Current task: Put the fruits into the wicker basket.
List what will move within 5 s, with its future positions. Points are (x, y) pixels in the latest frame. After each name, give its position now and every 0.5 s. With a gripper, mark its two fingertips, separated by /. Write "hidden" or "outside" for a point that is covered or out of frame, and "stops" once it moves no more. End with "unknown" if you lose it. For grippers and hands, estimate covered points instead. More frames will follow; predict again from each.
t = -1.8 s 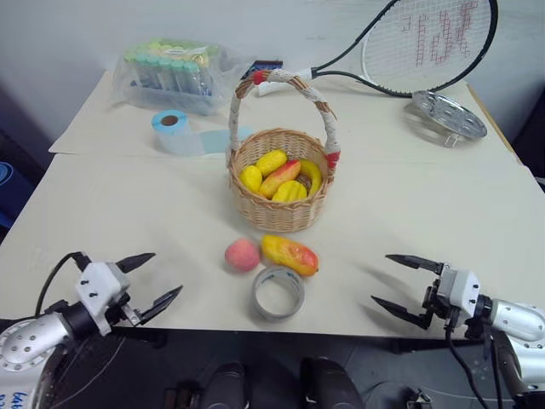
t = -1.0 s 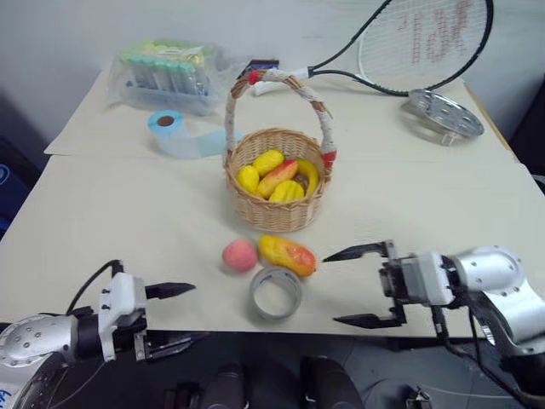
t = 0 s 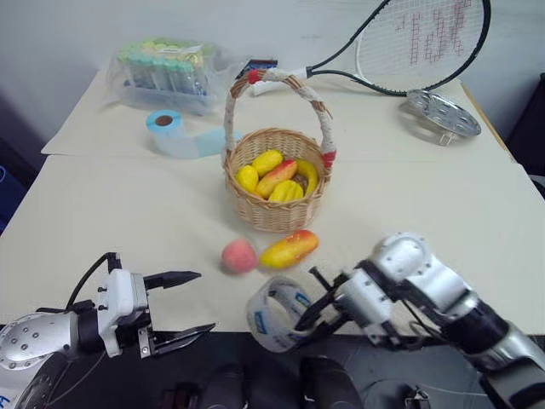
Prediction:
clear tape roll: (280, 314) (420, 182) (435, 198) (439, 205) stops
pink peach: (239, 256) (239, 256) (239, 256) (239, 256) (237, 256) (235, 248) (242, 203) (250, 158) (258, 179) (253, 178) (248, 178)
yellow-red mango: (289, 250) (292, 254) (290, 255) (290, 255) (290, 255) (290, 255) (290, 255) (290, 255) (290, 255) (290, 255) (282, 260)
left gripper: (202, 274)/(216, 325) (223, 230)/(242, 281) (192, 238)/(215, 281) (127, 263)/(156, 295) (132, 259)/(158, 289) (232, 218)/(245, 252) (242, 178)/(259, 208) (251, 138)/(273, 164) (179, 199)/(198, 237) (187, 236)/(203, 275) (196, 238)/(214, 279)
right gripper: (295, 329)/(293, 346) (416, 193)/(406, 204) (442, 186)/(428, 214) (402, 225)/(393, 268) (343, 267)/(340, 320) (332, 262)/(324, 315) (337, 236)/(322, 282) (341, 210)/(319, 249) (377, 238)/(358, 278) (329, 229)/(312, 259) (297, 228)/(278, 252)

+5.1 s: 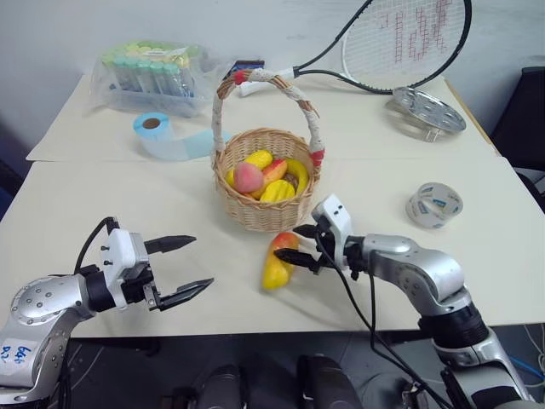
clear tape roll: (438, 206) (438, 206) hidden (438, 206) hidden (438, 206) (438, 206) (438, 206) (438, 206) (446, 206) (453, 210)
pink peach: (248, 178) (248, 178) hidden (244, 179) (245, 181) (245, 181) (242, 180) (250, 178) (319, 158) (361, 159) (373, 160)
yellow-red mango: (280, 261) (279, 263) (269, 193) (256, 166) (267, 185) (275, 183) (271, 184) (278, 186) (338, 177) (382, 177) (394, 178)
wicker basket: (267, 167) (267, 167) (267, 167) (267, 167) (267, 167) (267, 167) (268, 167) (275, 168) (343, 159) (387, 160) (401, 162)
left gripper: (197, 238)/(215, 279) (197, 235)/(215, 275) (188, 208)/(212, 247) (182, 197)/(210, 232) (180, 202)/(208, 236) (180, 201)/(208, 238) (183, 202)/(211, 240) (184, 207)/(213, 245) (196, 207)/(221, 245) (203, 206)/(226, 243) (208, 206)/(229, 243)
right gripper: (292, 229)/(273, 252) (282, 244)/(269, 264) (269, 184)/(255, 196) (263, 161)/(241, 169) (297, 186)/(274, 206) (370, 193)/(353, 220) (325, 143)/(309, 174) (303, 149)/(297, 159) (370, 147)/(364, 152) (426, 149)/(420, 154) (452, 158)/(422, 165)

